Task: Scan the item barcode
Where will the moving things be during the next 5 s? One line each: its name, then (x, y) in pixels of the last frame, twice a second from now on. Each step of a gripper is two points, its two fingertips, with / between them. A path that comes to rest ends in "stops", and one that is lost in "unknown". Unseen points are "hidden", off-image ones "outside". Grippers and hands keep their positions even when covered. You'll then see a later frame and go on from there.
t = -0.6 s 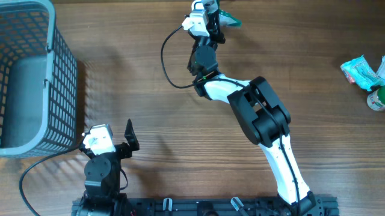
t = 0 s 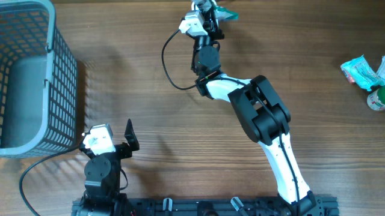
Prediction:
green and white pouch: (215, 8) (313, 23) (369, 31) (360, 32) stops
robot's right gripper: (210, 4)/(211, 3) (310, 11)/(310, 12) (371, 40)/outside outside (264, 41)/(334, 54) (298, 97)/(372, 72) (307, 25)/outside (287, 21)/outside (282, 53)/(323, 44) (329, 119)/(377, 123) (339, 123)/(372, 132)

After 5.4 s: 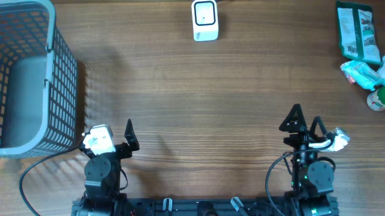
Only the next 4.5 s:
robot's right gripper: (296, 105)/(316, 117) (296, 105)/(315, 118) (305, 104)/(324, 118) (308, 106)/(334, 120) (302, 106)/(333, 118) stops

